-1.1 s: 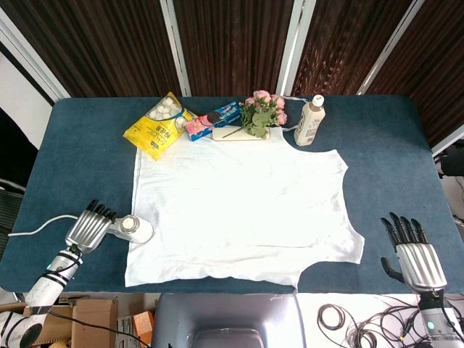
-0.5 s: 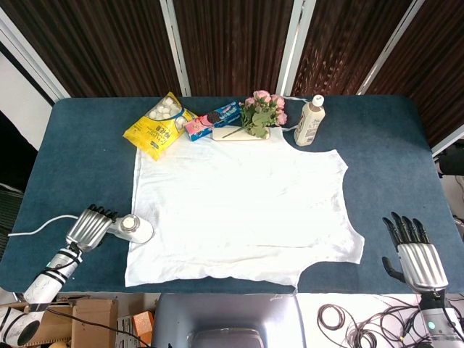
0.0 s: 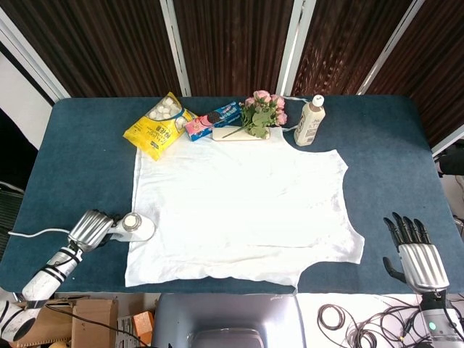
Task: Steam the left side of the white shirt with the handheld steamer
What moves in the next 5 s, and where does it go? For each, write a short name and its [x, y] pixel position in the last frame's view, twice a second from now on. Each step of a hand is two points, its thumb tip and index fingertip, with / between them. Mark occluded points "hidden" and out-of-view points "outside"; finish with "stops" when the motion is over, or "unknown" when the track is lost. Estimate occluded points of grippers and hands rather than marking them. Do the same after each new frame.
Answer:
white handheld steamer: [129, 228] [131, 241] [138, 229] [169, 206] [194, 201] [181, 189] [159, 177] [181, 200] [184, 207] [173, 200] [164, 190]
left robot hand: [109, 238]/[120, 221] [113, 244]/[123, 228] [120, 233]/[130, 217] [152, 215]/[159, 196] [182, 208]/[186, 192] [172, 196]/[173, 181] [149, 187]/[149, 173] [171, 208]/[173, 192] [172, 214]/[175, 199] [162, 208]/[164, 193] [154, 200]/[154, 184]

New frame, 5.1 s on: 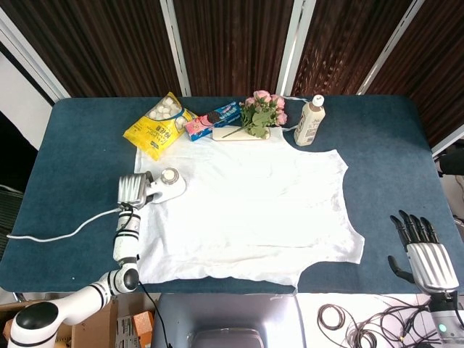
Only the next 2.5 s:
white handheld steamer: [162, 188] [175, 221] [165, 227] [159, 205] [137, 193] [127, 192]
left robot hand: [152, 198]/[152, 182] [162, 229]/[166, 213] [151, 236]/[155, 219] [146, 214]/[149, 198] [125, 202]/[126, 185] [117, 200]/[116, 172]

